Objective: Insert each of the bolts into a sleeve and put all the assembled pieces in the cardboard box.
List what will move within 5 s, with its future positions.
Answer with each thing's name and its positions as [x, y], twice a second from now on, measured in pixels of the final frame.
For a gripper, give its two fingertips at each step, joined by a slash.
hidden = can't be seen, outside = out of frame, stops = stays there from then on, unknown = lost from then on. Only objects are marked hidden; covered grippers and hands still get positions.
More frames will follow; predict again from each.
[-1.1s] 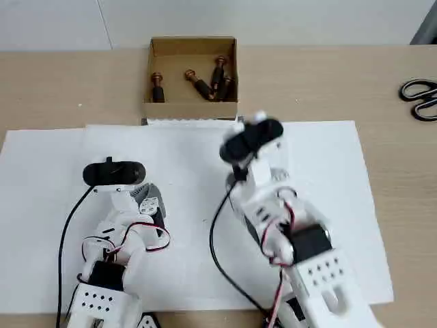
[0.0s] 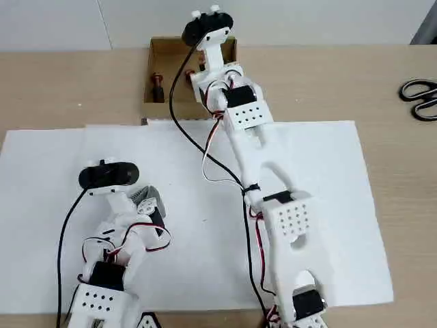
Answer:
left gripper: [147, 187]/[152, 186] [147, 189]/[152, 188] [147, 189]/[152, 188] [147, 190]/[152, 189] [147, 190]/[152, 189] [147, 190]/[152, 189] [139, 183]/[144, 182] stops
right gripper: [201, 84]/[210, 81] [193, 88]/[203, 84] [188, 92]/[203, 85] [197, 86]/[214, 79] [210, 95]/[224, 90] [212, 104]/[225, 100] [250, 133]/[262, 131] [266, 176]/[274, 173] [280, 195]/[286, 193] [279, 199]/[284, 197] [277, 203]/[283, 201]

